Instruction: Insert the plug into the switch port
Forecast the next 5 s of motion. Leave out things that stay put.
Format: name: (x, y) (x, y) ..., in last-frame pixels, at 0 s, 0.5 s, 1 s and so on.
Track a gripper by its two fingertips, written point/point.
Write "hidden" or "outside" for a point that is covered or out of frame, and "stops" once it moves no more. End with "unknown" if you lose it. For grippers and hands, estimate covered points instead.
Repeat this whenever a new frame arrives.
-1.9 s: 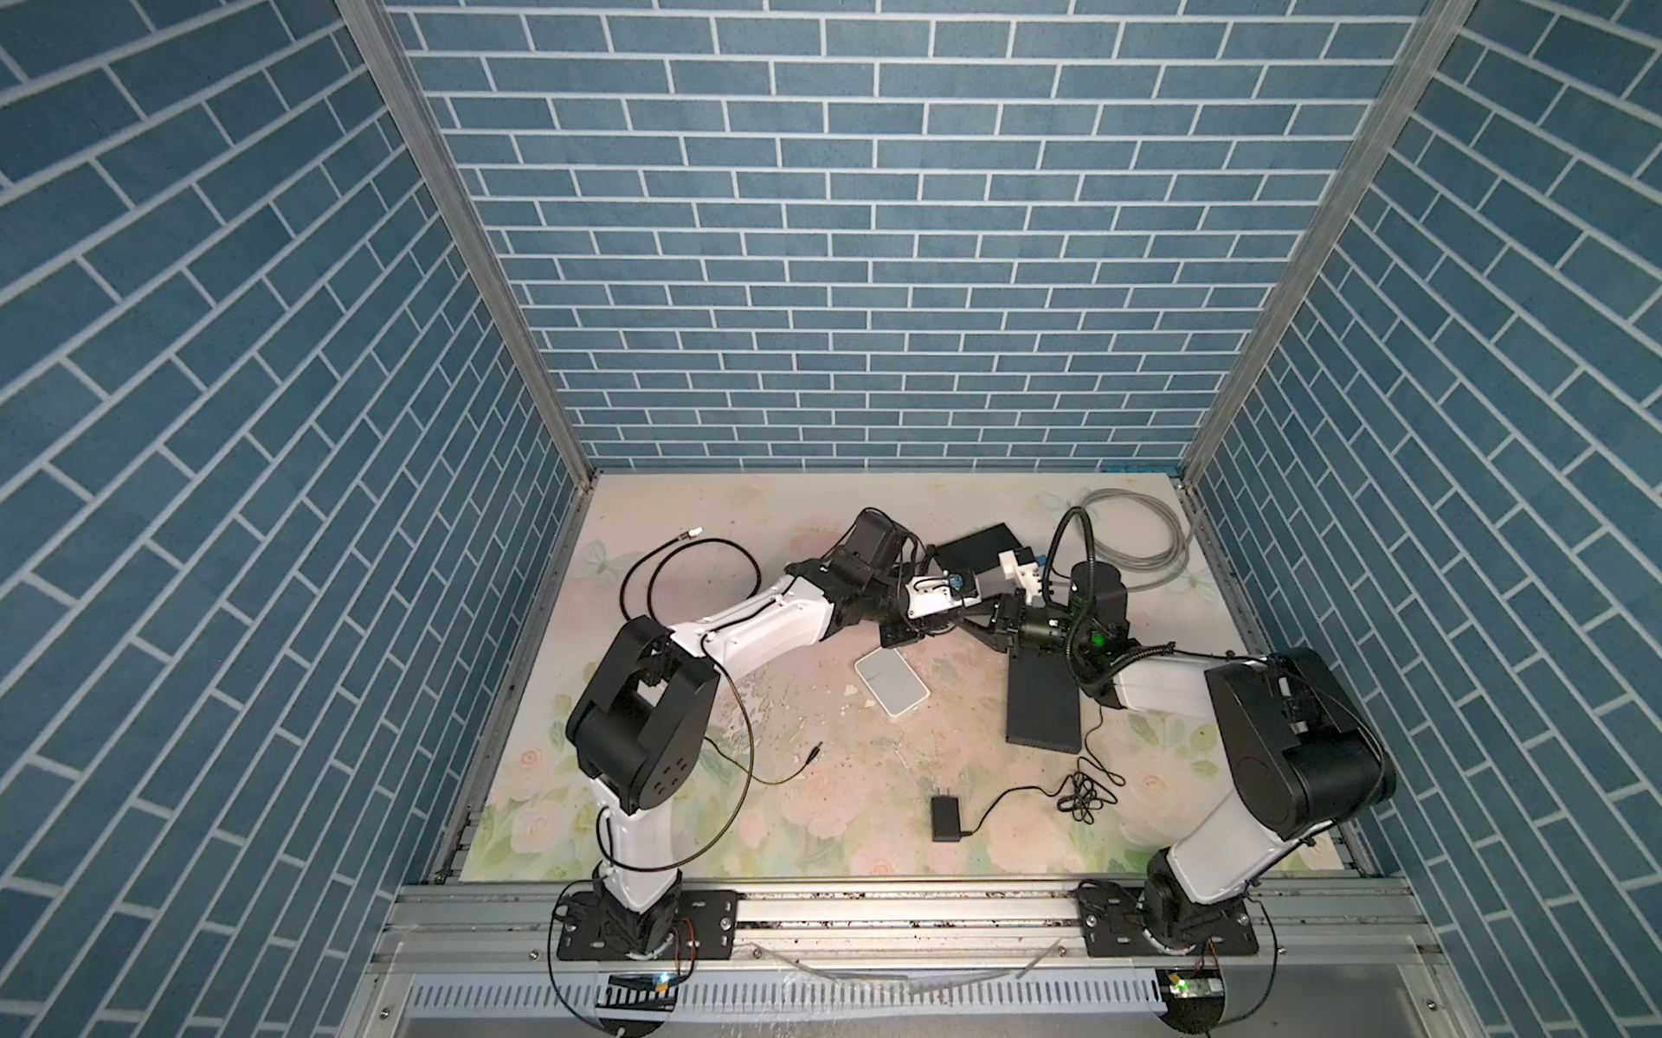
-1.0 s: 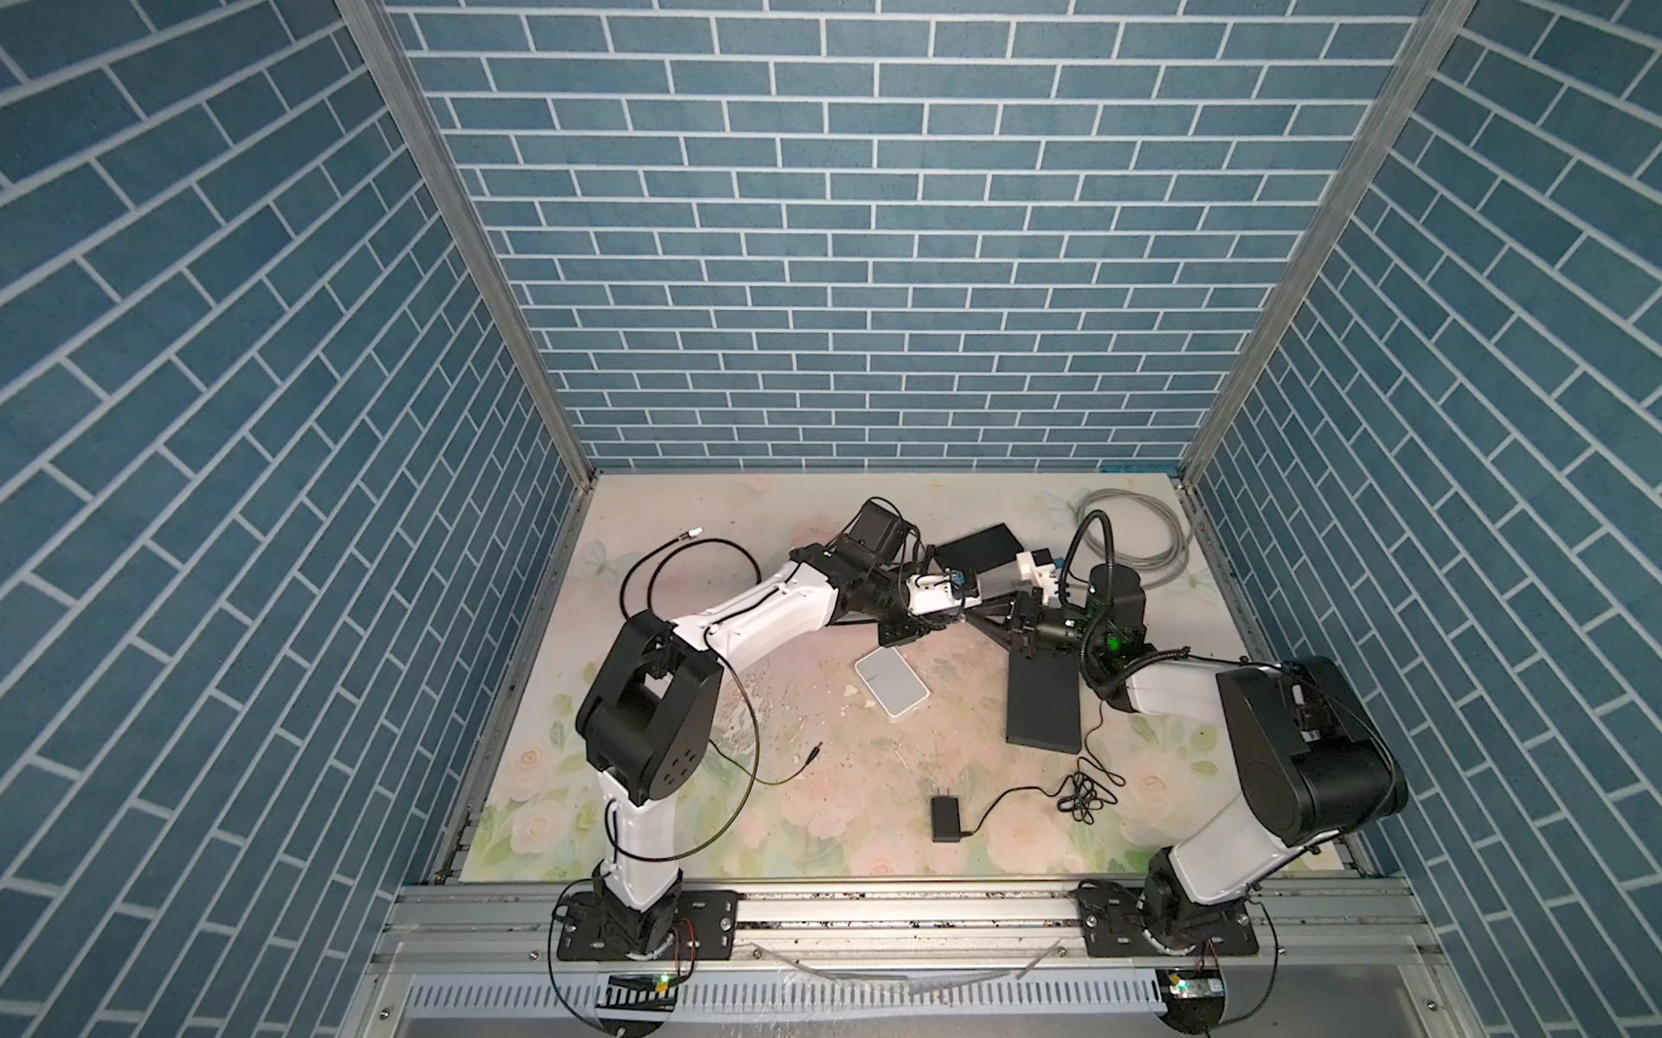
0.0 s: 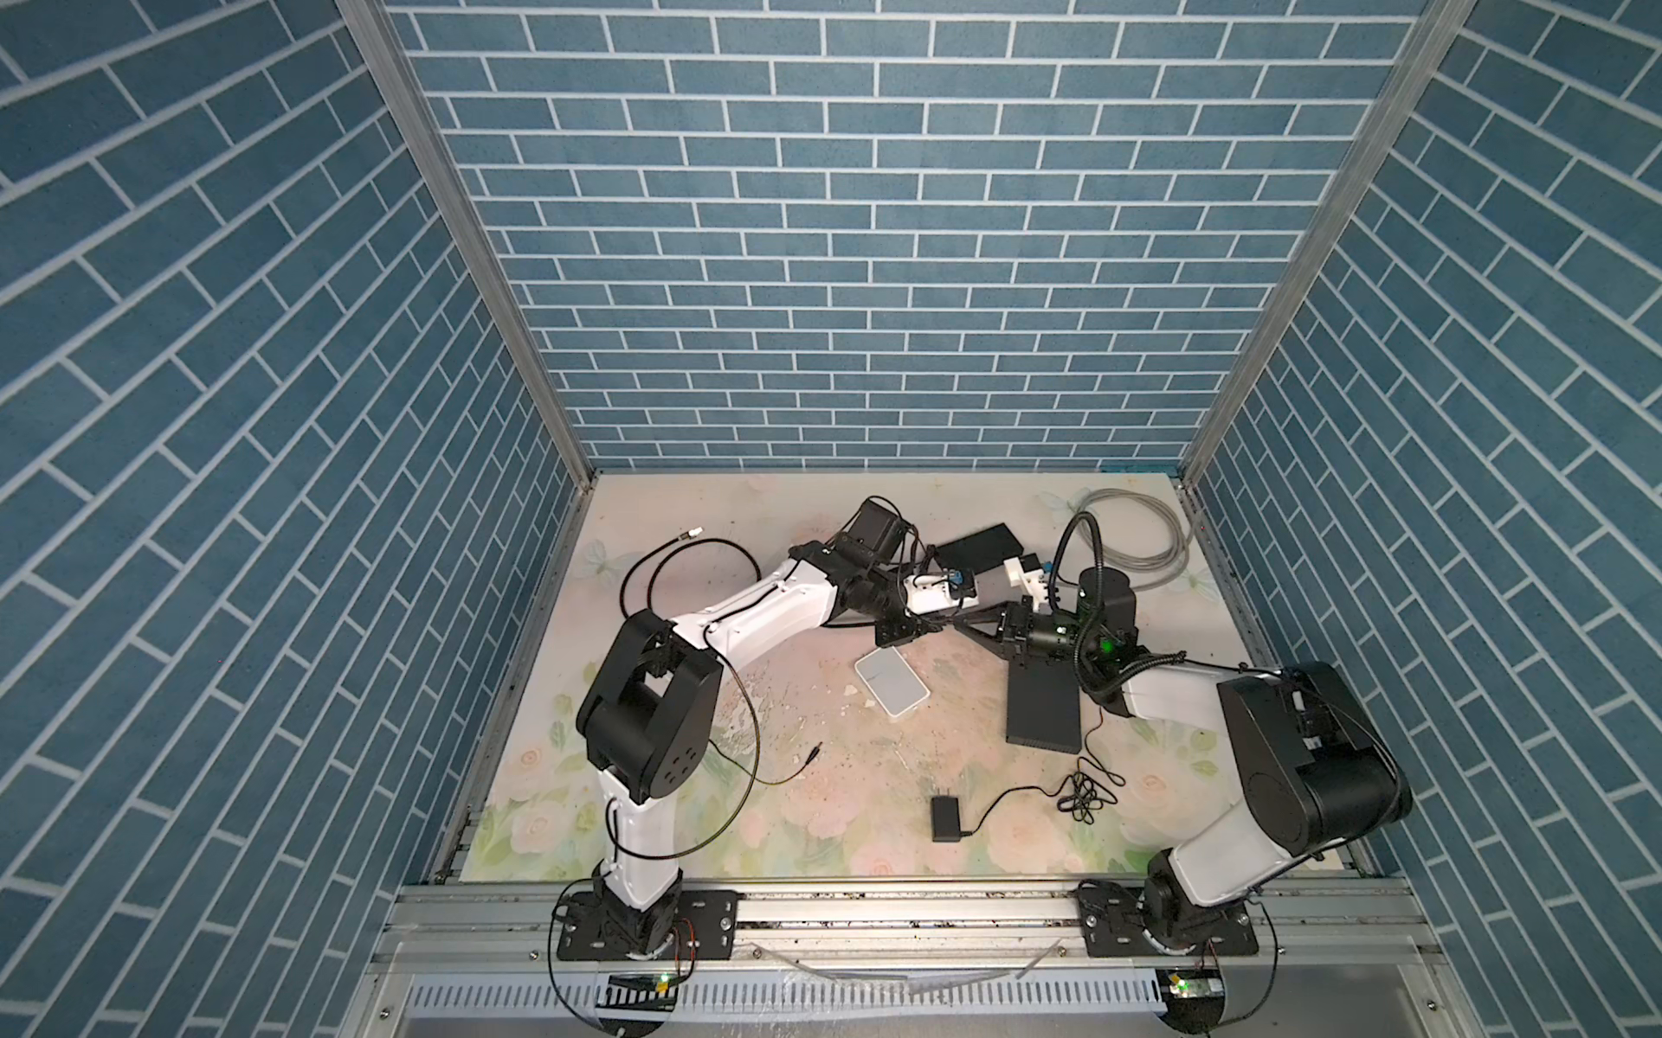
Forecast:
short black ethernet cable: (878, 620) (870, 620) (870, 621) (870, 623) (878, 631) (888, 641) (893, 641) (891, 649) stops
robot's left gripper: (938, 623)/(939, 630) (931, 612)/(933, 631) (934, 611)/(937, 629) (935, 620)/(936, 627) (946, 655)/(946, 661) (972, 658)/(973, 664) (988, 655)/(989, 661) stops
robot's right gripper: (955, 621)/(956, 622) (954, 620)/(954, 622) (954, 620)/(954, 622) (957, 620)/(958, 623) (1032, 643)/(1045, 660) (1062, 682)/(1086, 700) (1055, 679)/(1078, 696) (1055, 666)/(1078, 680) stops

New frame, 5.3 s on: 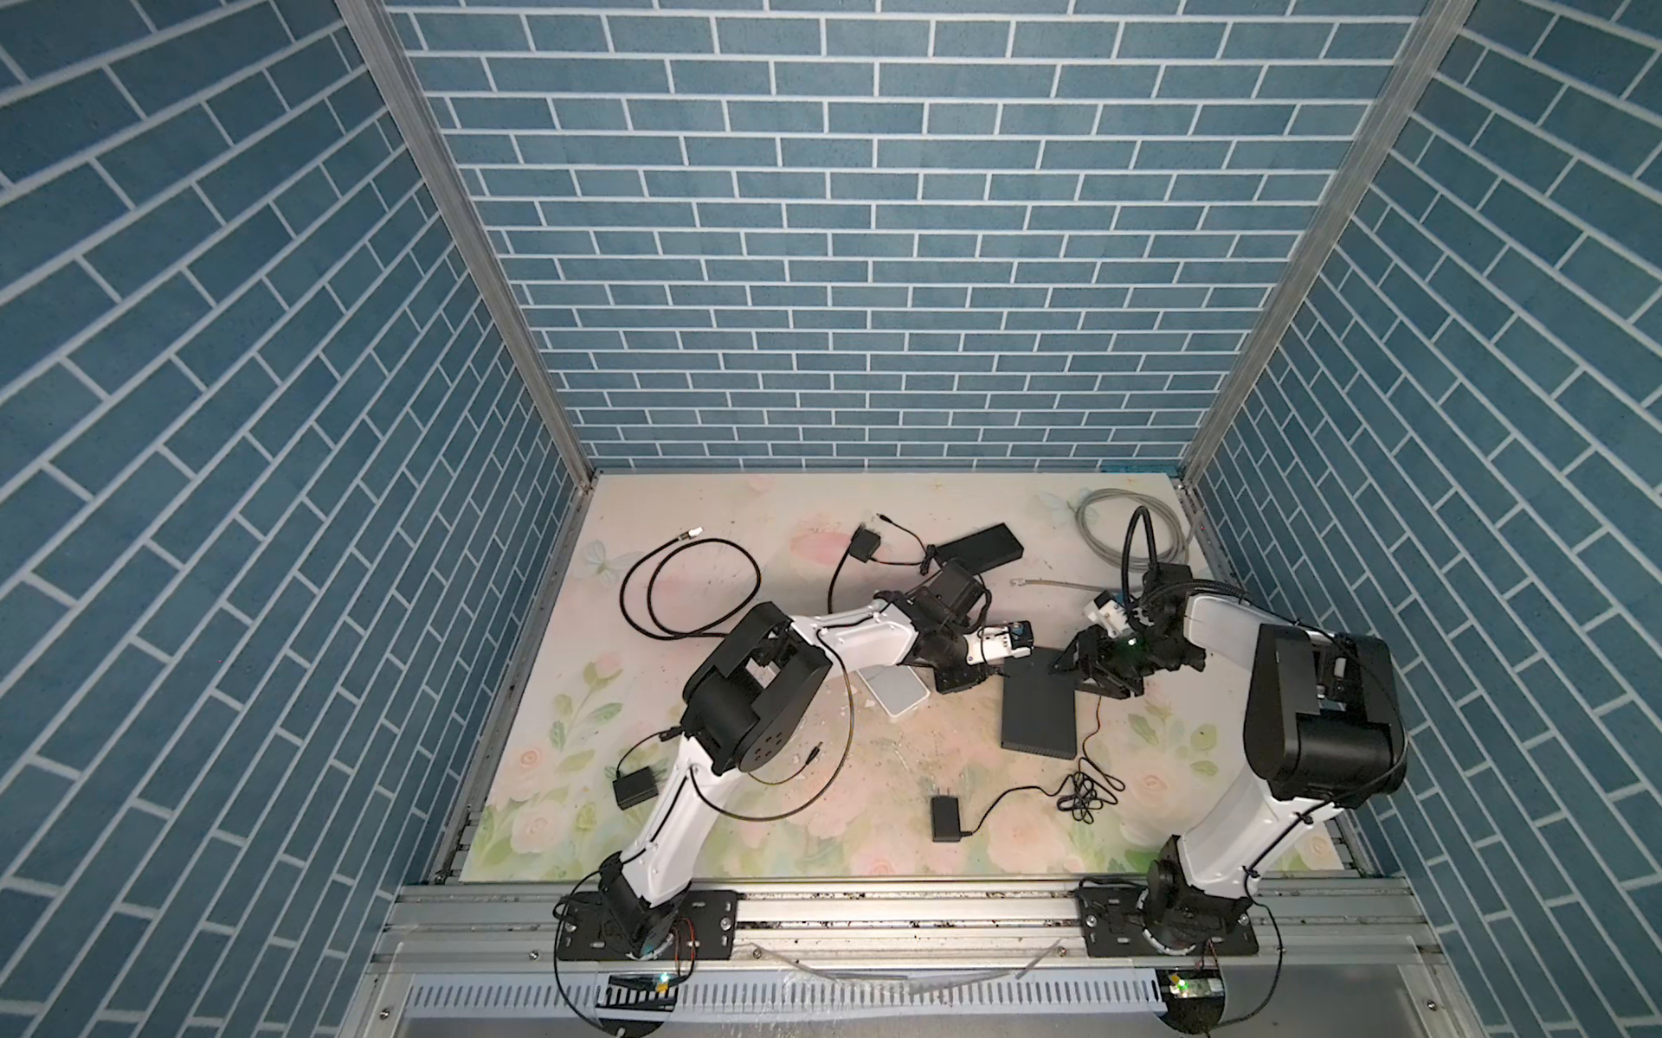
large black network switch: (1039, 701) (1040, 705) (1038, 702) (1038, 696) (1042, 693) (1049, 698) (1052, 698) (1064, 696) (1131, 698) (1156, 701) (1156, 701)
short black ethernet cable: (883, 657) (883, 657) (882, 656) (883, 653) (888, 652) (883, 662) (883, 662) (892, 658) (949, 647) (966, 651) (966, 650)
black power adapter with tangled cord: (945, 817) (945, 817) (945, 817) (945, 817) (945, 817) (945, 817) (945, 817) (947, 817) (979, 809) (1013, 804) (1013, 804)
robot's left gripper: (984, 672)/(985, 678) (985, 675)/(986, 681) (986, 676)/(986, 682) (987, 667)/(988, 673) (1000, 660)/(1003, 676) (991, 623)/(998, 654) (872, 540)/(896, 551) (856, 540)/(882, 549) (856, 526)/(882, 534) (847, 517)/(873, 523) (859, 545)/(885, 554)
robot's right gripper: (1050, 671)/(1070, 685) (1050, 673)/(1069, 686) (1046, 667)/(1064, 678) (1043, 660)/(1061, 669) (1046, 661)/(1068, 673) (1068, 623)/(1101, 640) (1007, 672)/(1070, 670) (1034, 709)/(1094, 704) (1099, 712)/(1160, 720) (1118, 695)/(1178, 702) (1042, 623)/(1094, 630)

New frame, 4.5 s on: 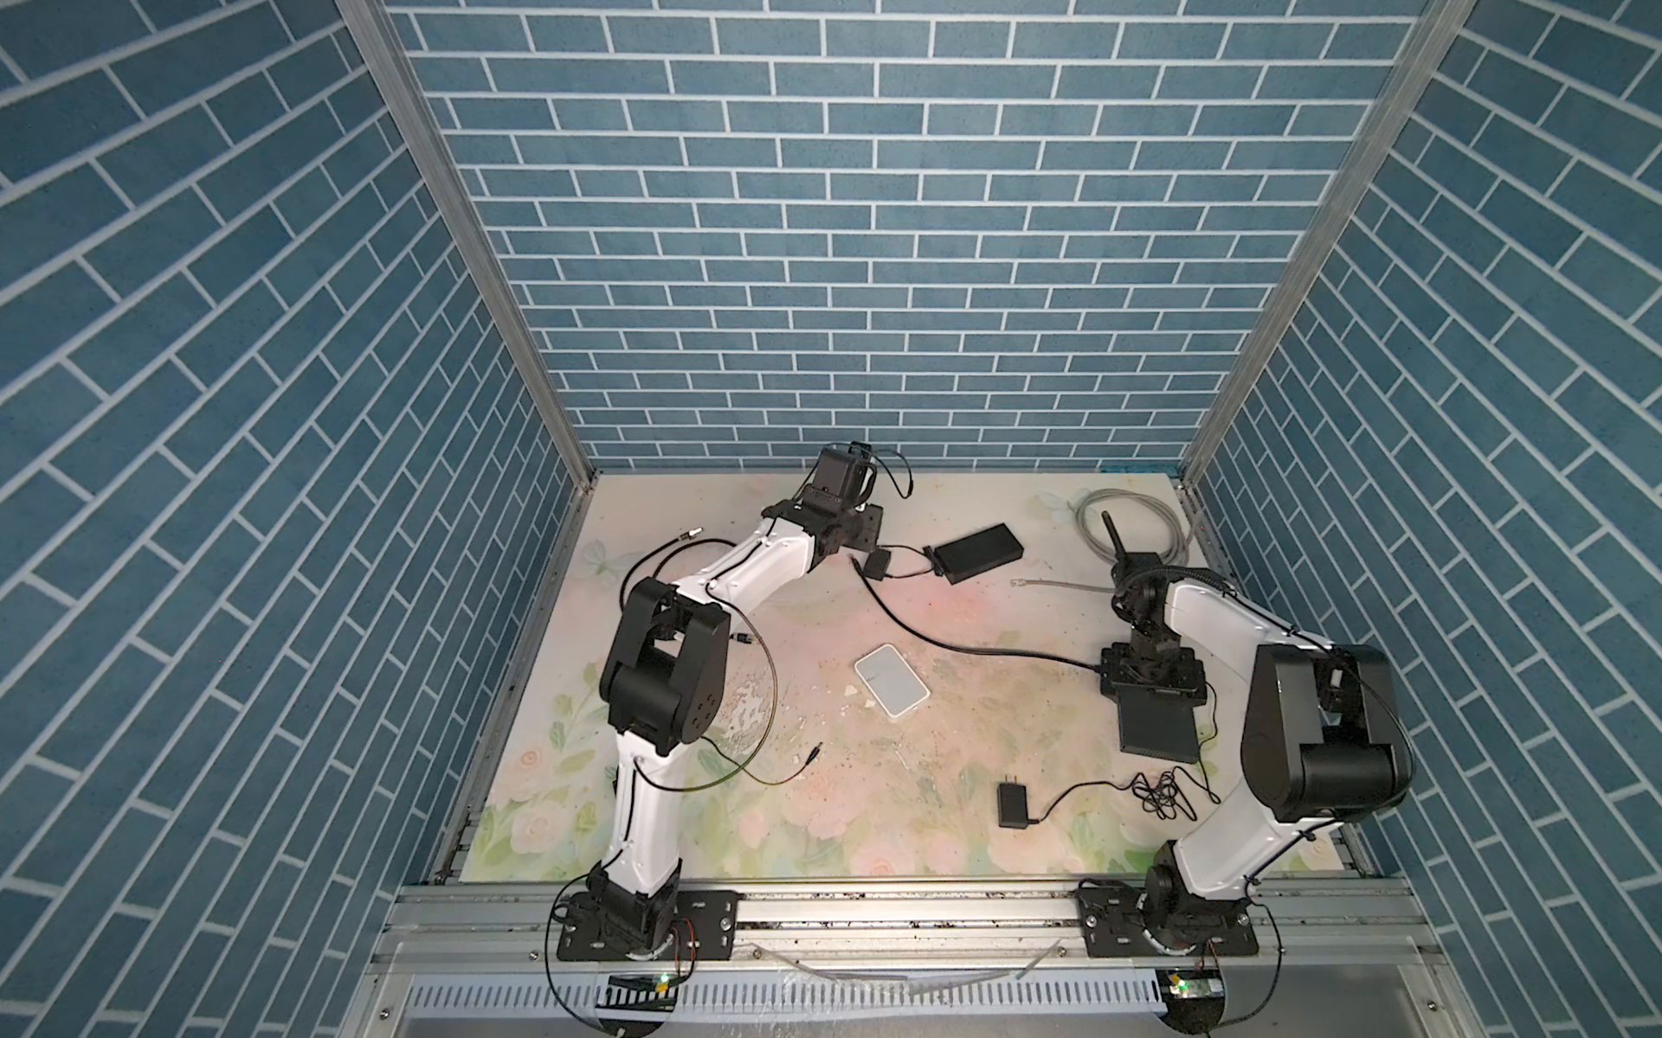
black power adapter with bundled cord: (878, 561) (878, 562) (878, 563) (867, 562) (828, 595) (820, 603) stops
robot's left gripper: (847, 515)/(873, 521) (858, 543)/(885, 552) (868, 556)/(885, 563) (871, 526)/(890, 532) (835, 575)/(854, 582) (805, 576)/(832, 582) (874, 575)/(894, 577) (872, 584)/(885, 585) (905, 587)/(906, 588) (944, 596)/(944, 597) (945, 596)/(945, 597)
robot's right gripper: (1121, 700)/(1181, 706) (1046, 622)/(1098, 629) (1020, 623)/(1069, 630) (1033, 618)/(1081, 627) (1026, 612)/(1067, 622) (1017, 616)/(1056, 626) (1016, 614)/(1055, 624) (1015, 613)/(1054, 624) (1013, 610)/(1049, 621) (982, 558)/(996, 572) (965, 563)/(970, 570)

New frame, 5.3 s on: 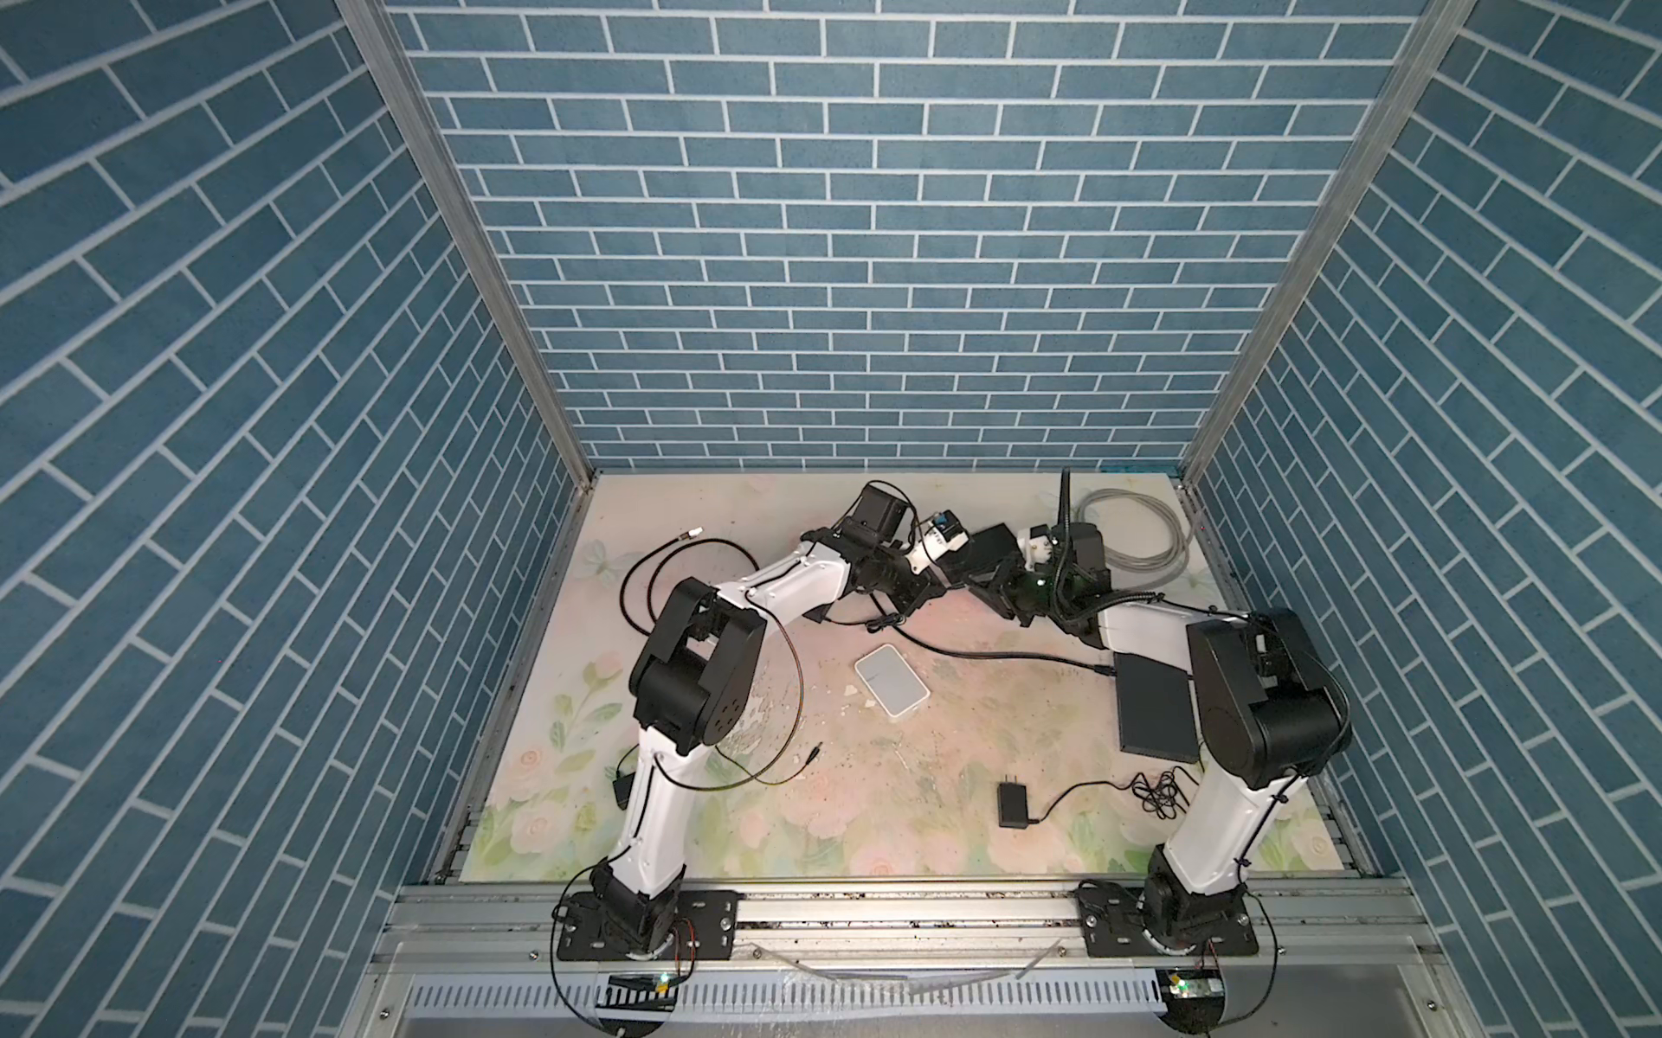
small black network switch: (979, 553) (979, 553) (979, 553) (979, 553) (979, 553) (979, 553) (979, 553) (979, 553) (975, 554) (962, 562) (943, 576)
robot's left gripper: (943, 592)/(943, 592) (943, 593)/(944, 593) (943, 584)/(952, 594) (947, 605)/(949, 608) (950, 596)/(955, 604) (947, 603)/(949, 605) (921, 567)/(922, 570) (909, 572)/(911, 575) (920, 574)/(921, 577) (882, 595)/(884, 597) (880, 581)/(881, 584)
robot's right gripper: (964, 577)/(969, 585) (963, 580)/(964, 582) (961, 585)/(962, 585) (961, 585)/(961, 585) (959, 585)/(959, 586) (960, 580)/(964, 589) (1009, 543)/(1036, 558) (1008, 549)/(1039, 556) (990, 543)/(1018, 547) (971, 559)/(992, 556) (964, 585)/(984, 580)

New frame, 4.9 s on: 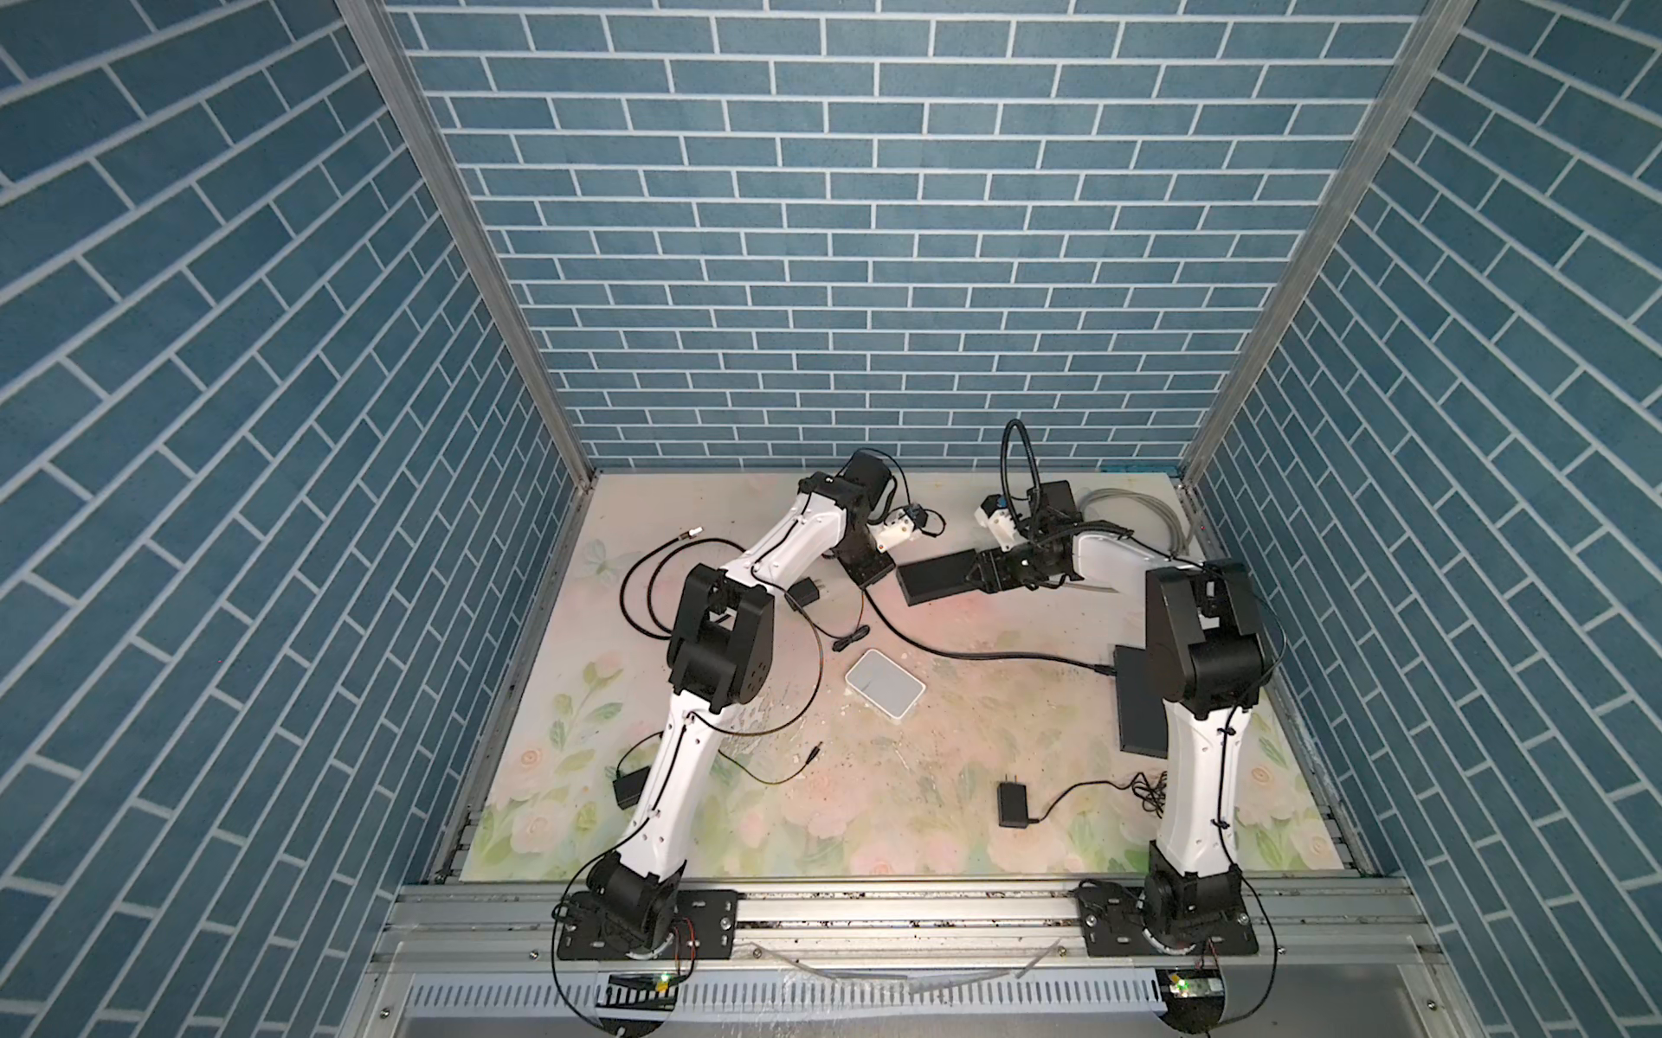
robot's left gripper: (875, 578)/(877, 580) (883, 593)/(884, 596) (886, 592)/(888, 594) (891, 593)/(893, 595) (892, 596)/(893, 599) (892, 600)/(895, 602) (901, 614)/(903, 616) (905, 614)/(907, 616) stops

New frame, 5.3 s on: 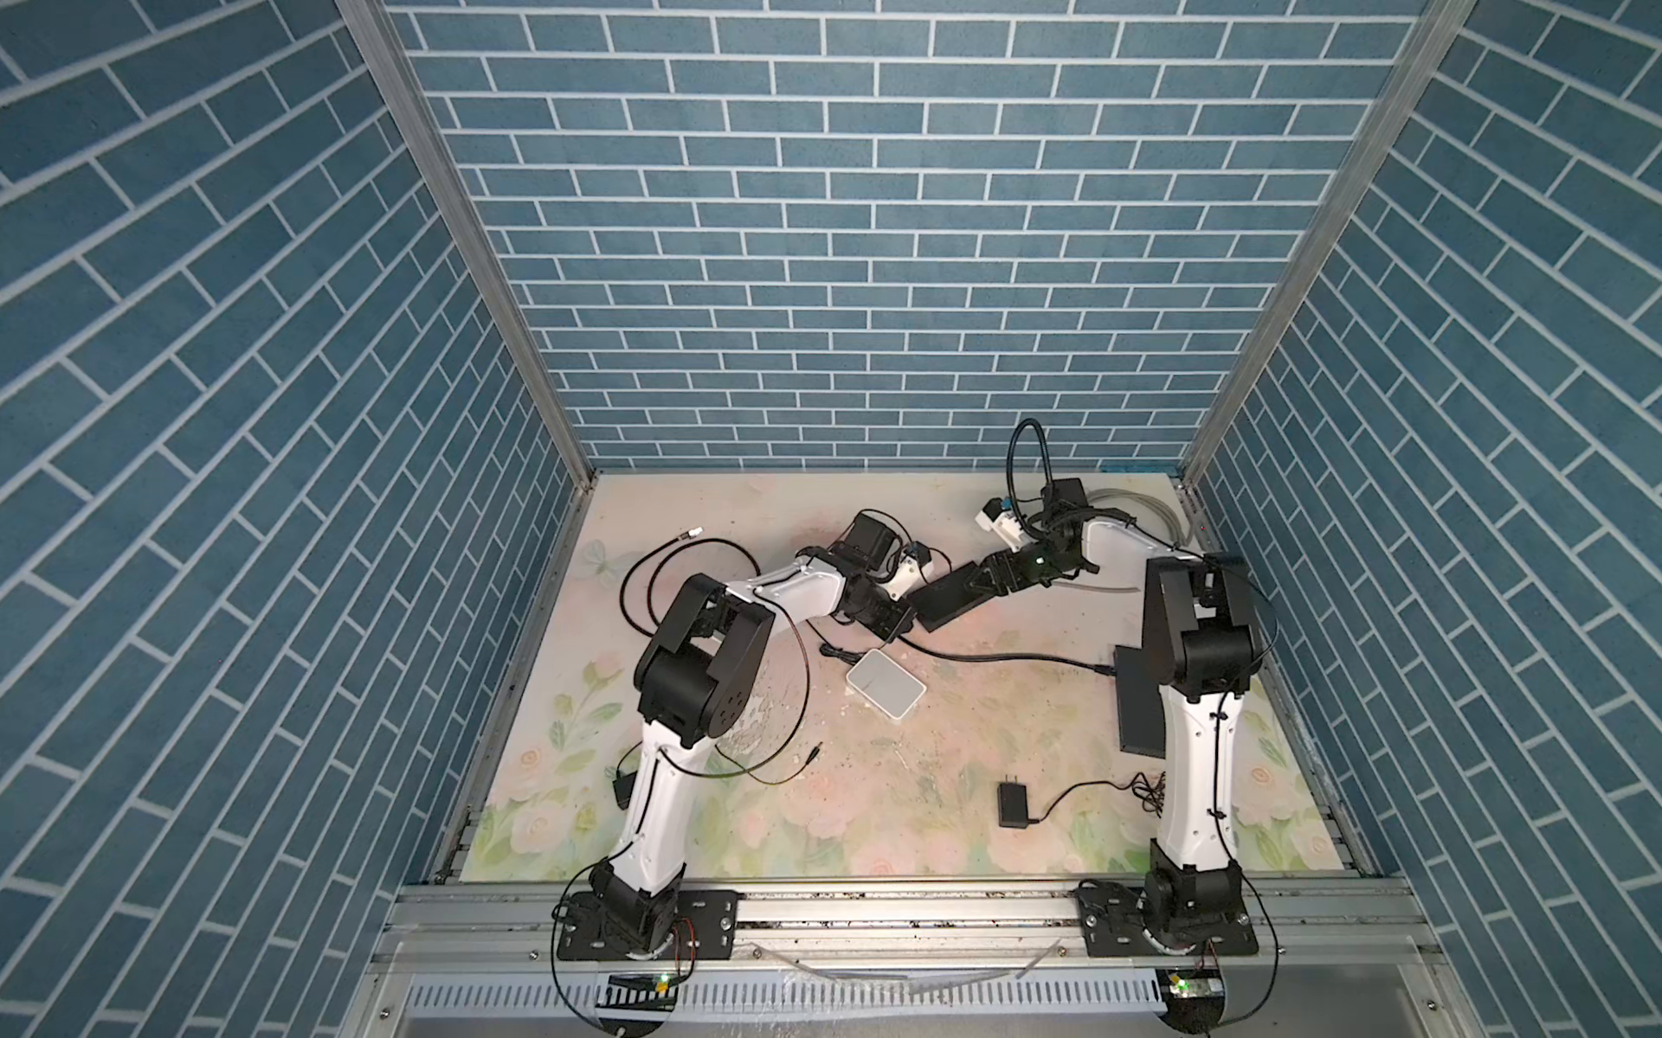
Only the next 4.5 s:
robot's left gripper: (908, 627)/(911, 628) (892, 626)/(895, 627) (882, 625)/(884, 627) (873, 626)/(875, 628) (881, 598)/(883, 600) (884, 596)/(886, 598) (885, 592)/(887, 595) (886, 591)/(888, 593) (874, 599)/(881, 607) (875, 577)/(884, 586)
robot's right gripper: (964, 587)/(980, 581) (958, 589)/(973, 583) (955, 590)/(970, 585) (957, 580)/(974, 578) (921, 563)/(931, 567) (895, 571)/(900, 574) stops

